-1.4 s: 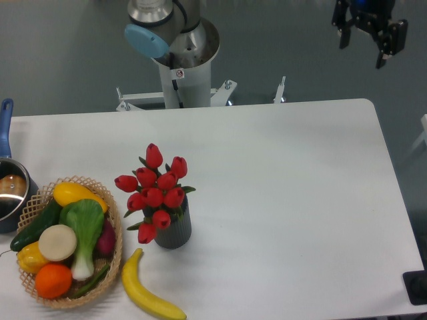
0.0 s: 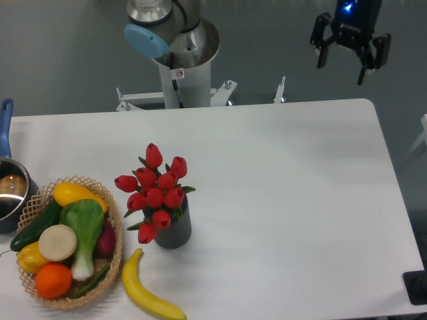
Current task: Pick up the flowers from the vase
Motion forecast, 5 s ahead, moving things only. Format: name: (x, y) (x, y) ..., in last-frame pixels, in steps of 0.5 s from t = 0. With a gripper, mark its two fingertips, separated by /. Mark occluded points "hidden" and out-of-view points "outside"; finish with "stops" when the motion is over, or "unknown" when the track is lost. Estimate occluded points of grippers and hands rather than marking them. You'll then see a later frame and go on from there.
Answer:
gripper: (359, 82)/(322, 67) (347, 91)/(308, 77) (321, 125)/(284, 109) (262, 154)/(230, 133) (213, 164)/(185, 138) (199, 171)/(170, 142) (200, 192)/(172, 163) (194, 201)/(167, 170) (186, 204)/(160, 173) (183, 211)/(158, 180) (175, 220)/(152, 188)

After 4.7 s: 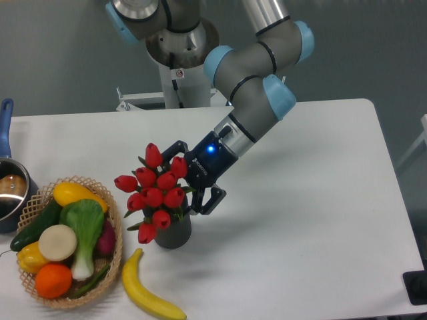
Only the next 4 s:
red tulip bouquet: (155, 194) (155, 195) (156, 197) (159, 192) (153, 173) (146, 151) (191, 133) (273, 116) (337, 115)
gripper: (180, 217)/(155, 185) (170, 218)/(152, 193) (166, 214)/(154, 198) (169, 211)/(157, 197) (156, 189)/(142, 174) (151, 176)/(136, 160) (179, 165)/(160, 149) (270, 148)/(247, 136) (340, 145)/(315, 137)

